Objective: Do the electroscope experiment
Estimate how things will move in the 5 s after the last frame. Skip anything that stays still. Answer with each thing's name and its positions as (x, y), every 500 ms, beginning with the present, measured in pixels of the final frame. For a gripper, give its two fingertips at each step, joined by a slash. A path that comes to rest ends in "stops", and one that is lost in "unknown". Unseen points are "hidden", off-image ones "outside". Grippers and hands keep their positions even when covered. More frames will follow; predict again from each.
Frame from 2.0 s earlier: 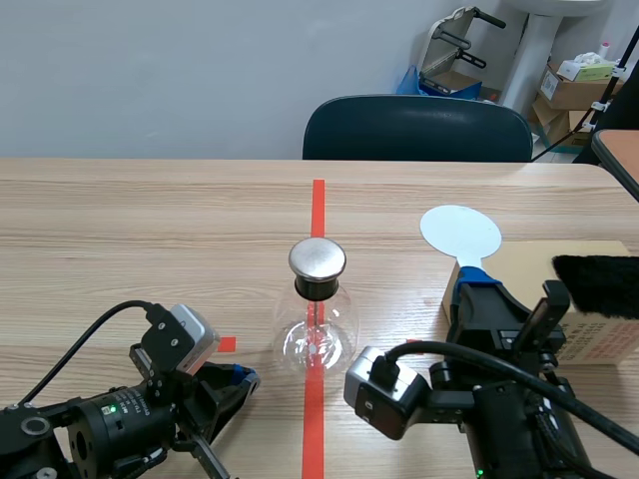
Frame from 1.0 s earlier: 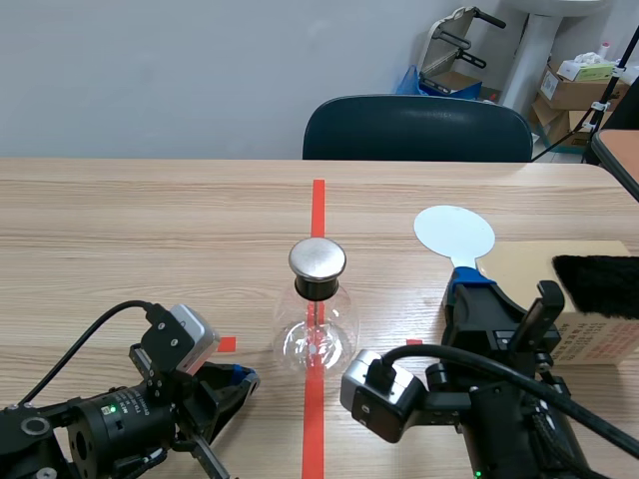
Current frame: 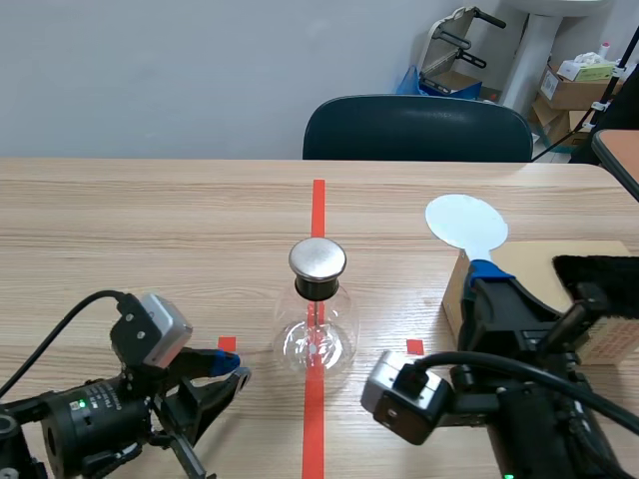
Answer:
white plastic paddle with red tape: (470, 237) (497, 254) (520, 270) (528, 286) (524, 290) stops
robot's left gripper: (243, 371)/(249, 378) (221, 328)/(249, 368) (187, 303)/(216, 363) (127, 270)/(151, 339) (125, 336)/(137, 421) (179, 389)/outside (180, 344)/(211, 435) (179, 338)/(210, 428) (179, 338)/(210, 428) (180, 333)/(212, 422) (180, 333)/(212, 422)
robot's right gripper: (476, 268)/(477, 267) (532, 284)/(534, 283) (534, 293)/(535, 292) (538, 308)/(539, 307) (530, 314)/(531, 313) (531, 314)/(532, 312) (513, 346)/(554, 274) (515, 346)/(558, 274) stops

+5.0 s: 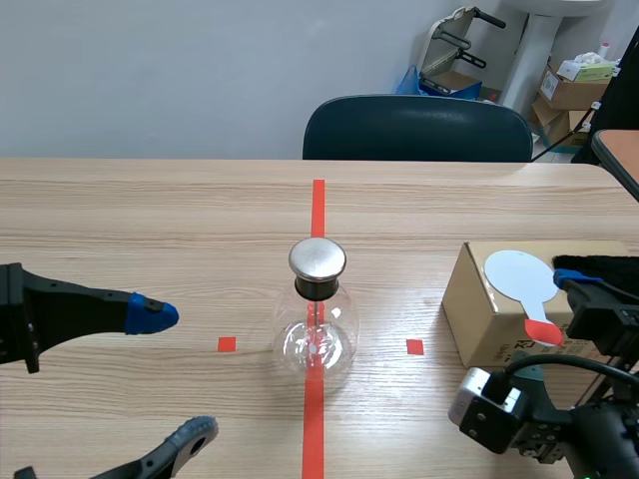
robot's left gripper: (180, 333)/(212, 422) (179, 337)/(211, 426) (179, 337)/(211, 426) (179, 339)/(211, 428) (179, 339)/(211, 428) (179, 339)/(211, 428) (185, 280)/(226, 339) (110, 155)/(172, 187) outside/(68, 238) outside/(81, 265) outside/(82, 237)
robot's right gripper: (517, 346)/(562, 274) (517, 346)/(562, 274) (517, 346)/(562, 274) (517, 346)/(562, 274) (517, 346)/(562, 274) (517, 345)/(563, 273) (553, 365)/(616, 287) (602, 347)/outside (521, 301)/outside (512, 323)/(605, 221) (517, 383)/(591, 279)

